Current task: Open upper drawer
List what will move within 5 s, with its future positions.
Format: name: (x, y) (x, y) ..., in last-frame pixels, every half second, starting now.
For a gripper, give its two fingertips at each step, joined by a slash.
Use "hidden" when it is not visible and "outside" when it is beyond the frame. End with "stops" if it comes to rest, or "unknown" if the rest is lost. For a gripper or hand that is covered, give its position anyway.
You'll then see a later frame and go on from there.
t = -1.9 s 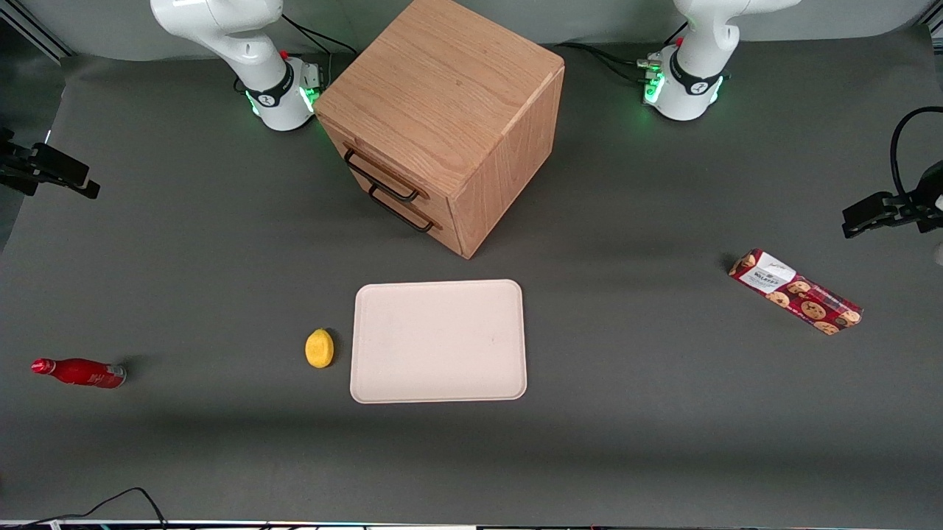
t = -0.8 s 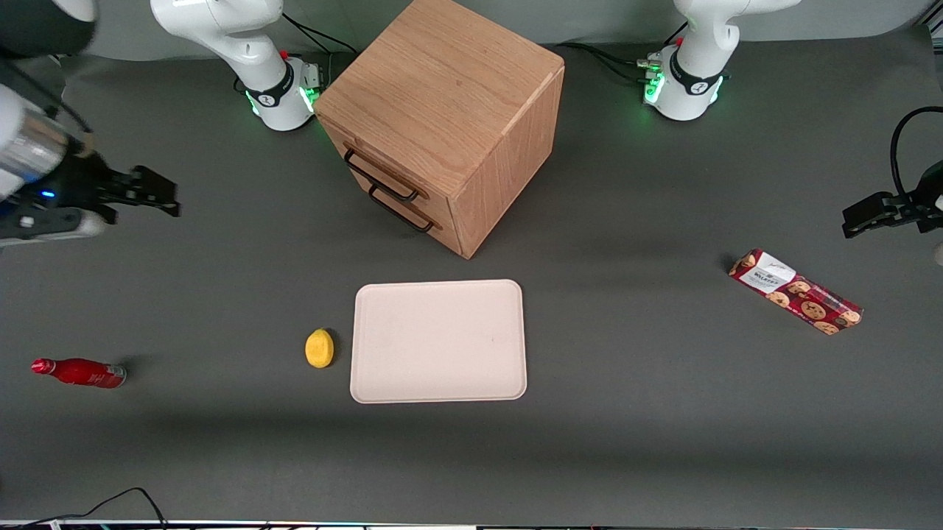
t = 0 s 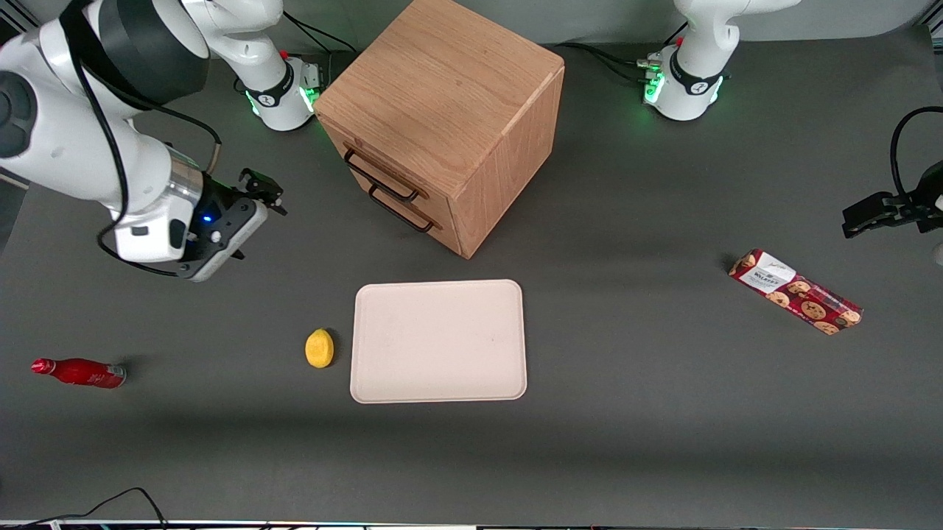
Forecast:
wooden upper drawer with black handle: (426, 128) (426, 128) (426, 128) (426, 128) (426, 128) (426, 128) (425, 129) (422, 133) (415, 142) (404, 157) (395, 170)
gripper: (241, 253)/(281, 213) (306, 243)/(334, 199) (340, 231)/(367, 190) (355, 222)/(380, 183) (358, 220)/(383, 183) (360, 220)/(385, 183) (362, 221)/(387, 185) (362, 226)/(387, 190) (355, 234)/(381, 199) (338, 252)/(363, 216) (327, 267)/(352, 230)

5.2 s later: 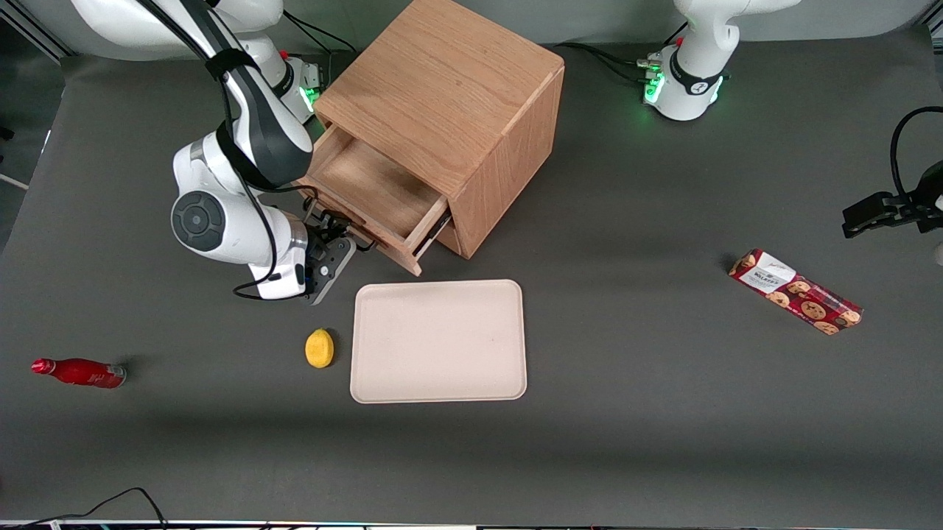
wooden upper drawer with black handle: (390, 175) (379, 191) (372, 201) (364, 211) (358, 220) stops
gripper: (323, 272)/(348, 236) (310, 287)/(336, 250) (297, 302)/(324, 265) (284, 315)/(311, 278) (274, 328)/(303, 290) (272, 330)/(301, 293) (267, 329)/(296, 290) (258, 324)/(287, 285) (212, 305)/(248, 264) (102, 273)/(158, 242) (19, 221)/(83, 209)

